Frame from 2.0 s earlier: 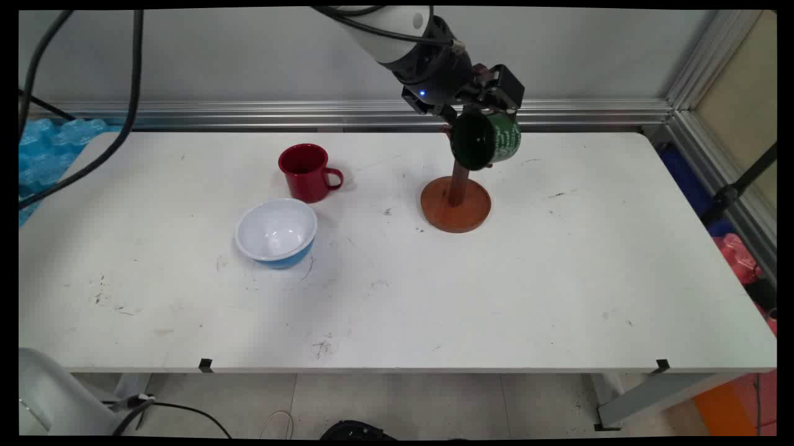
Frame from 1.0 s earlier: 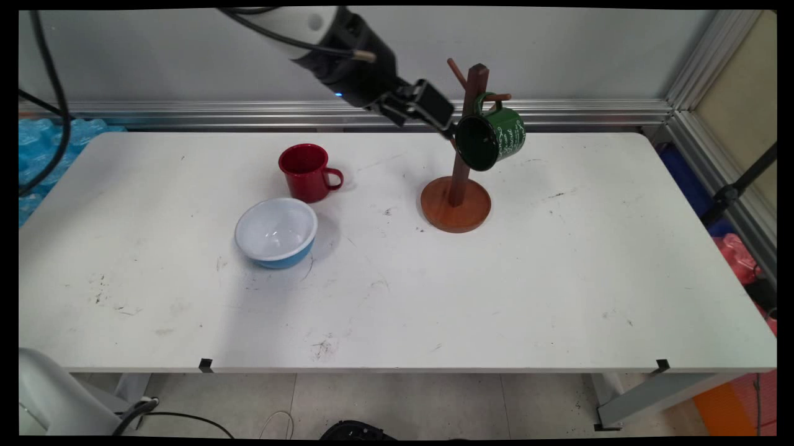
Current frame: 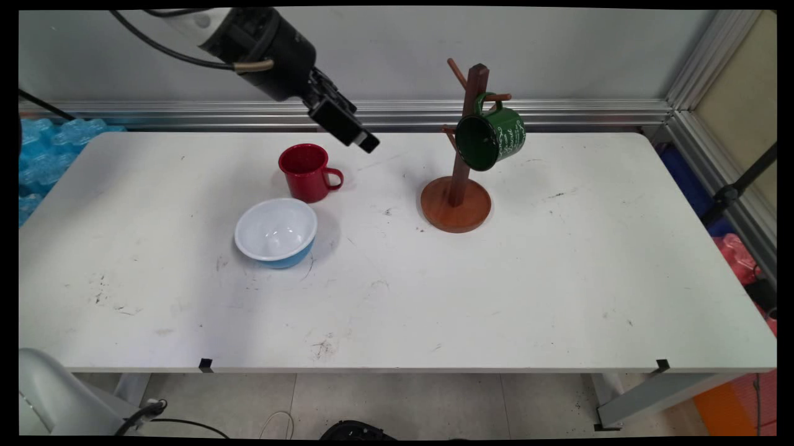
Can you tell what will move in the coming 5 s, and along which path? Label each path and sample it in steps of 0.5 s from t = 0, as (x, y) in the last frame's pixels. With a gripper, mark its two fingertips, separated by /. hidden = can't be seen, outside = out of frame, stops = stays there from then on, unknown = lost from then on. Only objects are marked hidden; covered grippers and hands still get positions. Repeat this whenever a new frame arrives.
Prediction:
black robot gripper: (371, 147)/(371, 138) (365, 150)/(364, 139) (412, 150)/(409, 139) (460, 152)/(451, 136) (506, 155)/(493, 133) (524, 158)/(505, 133) (532, 160)/(506, 133) (541, 162)/(507, 134) (534, 159)/(504, 135) (524, 154)/(500, 136) (514, 150)/(496, 138)

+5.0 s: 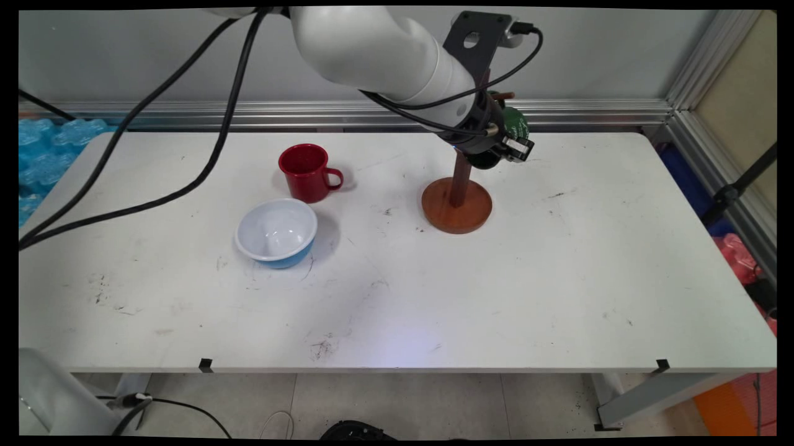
green mug with white lettering: (494, 135) (489, 136) (500, 133) (511, 127) (512, 127) (512, 131) (511, 134) (458, 159) (387, 194) (317, 230) (292, 252)
black robot gripper: (514, 150)/(496, 138) (504, 150)/(496, 143) (515, 146)/(507, 140) (525, 141)/(517, 134) (526, 142)/(519, 136) (524, 148)/(518, 141) (522, 153)/(516, 146) (461, 183)/(459, 175) (382, 219)/(383, 211) (304, 255)/(307, 247) (274, 276)/(281, 268)

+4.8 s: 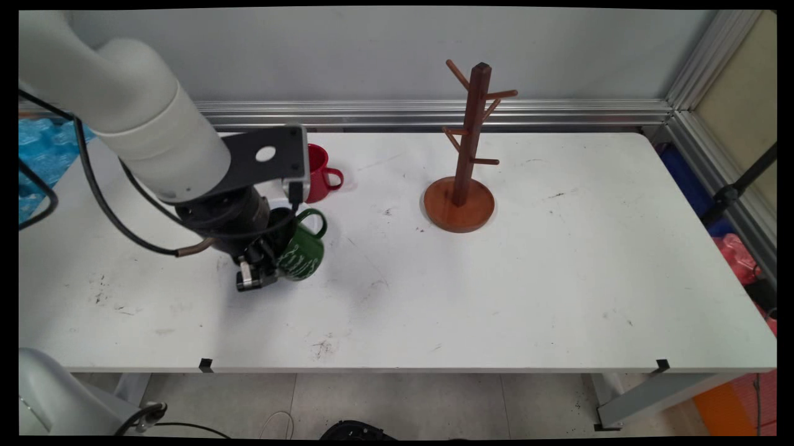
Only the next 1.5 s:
green mug with white lettering: (293, 245) (290, 261) (300, 276) (316, 282)
black robot gripper: (275, 270)/(282, 263) (273, 284)/(279, 277) (285, 298)/(290, 291) (304, 304)/(308, 296)

